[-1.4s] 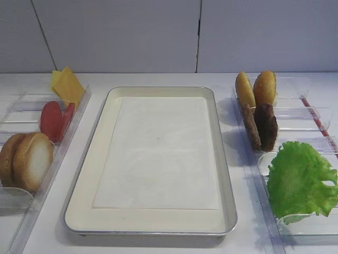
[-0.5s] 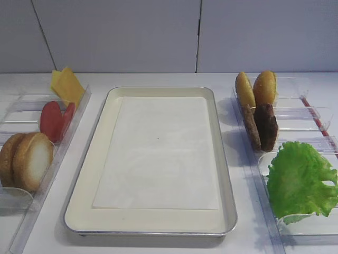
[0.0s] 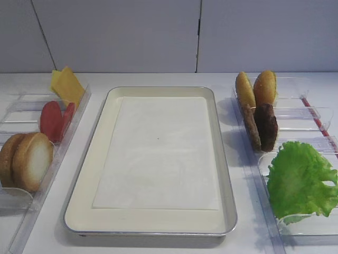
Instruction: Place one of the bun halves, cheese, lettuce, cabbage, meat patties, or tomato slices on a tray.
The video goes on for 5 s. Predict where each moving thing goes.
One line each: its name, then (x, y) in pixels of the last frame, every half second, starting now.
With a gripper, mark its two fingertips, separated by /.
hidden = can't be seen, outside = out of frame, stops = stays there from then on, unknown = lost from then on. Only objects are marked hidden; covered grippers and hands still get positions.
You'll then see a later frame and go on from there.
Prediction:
robot's left gripper: outside outside outside outside outside outside outside/(24, 136) (9, 140)/(41, 141) (15, 144)/(46, 145) (15, 144)/(46, 145) (21, 146)/(51, 148)

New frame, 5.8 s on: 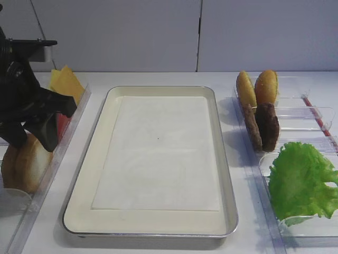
bun half with pale cut face: (34, 162) (37, 164) (35, 163) (35, 163) (35, 163) (34, 161) (31, 150) (51, 139) (104, 145) (148, 155) (159, 156)
robot's left gripper: (26, 145)/(50, 147) (33, 147)/(56, 147) (29, 145)/(53, 146) (26, 147)/(49, 149) (28, 150)/(45, 152) (29, 150)/(36, 150) (23, 140)/(31, 141) (27, 126)/(35, 126) (91, 133)/(97, 132) (146, 145)/(150, 143) (149, 142)/(153, 140)

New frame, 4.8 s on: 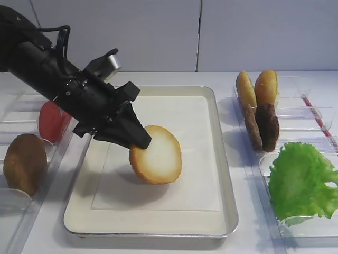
bun half with pale cut face: (155, 155) (164, 157) (162, 160) (160, 163) (160, 166) (158, 170) (155, 176) stops
robot's left gripper: (144, 146)/(148, 144) (152, 150)/(156, 147) (146, 156)/(149, 154) (147, 156)/(151, 154) (145, 160)/(149, 158) (138, 166)/(150, 159) (130, 146)/(143, 140) (104, 132)/(120, 128) (78, 118)/(96, 120) (0, 136)/(22, 141) outside

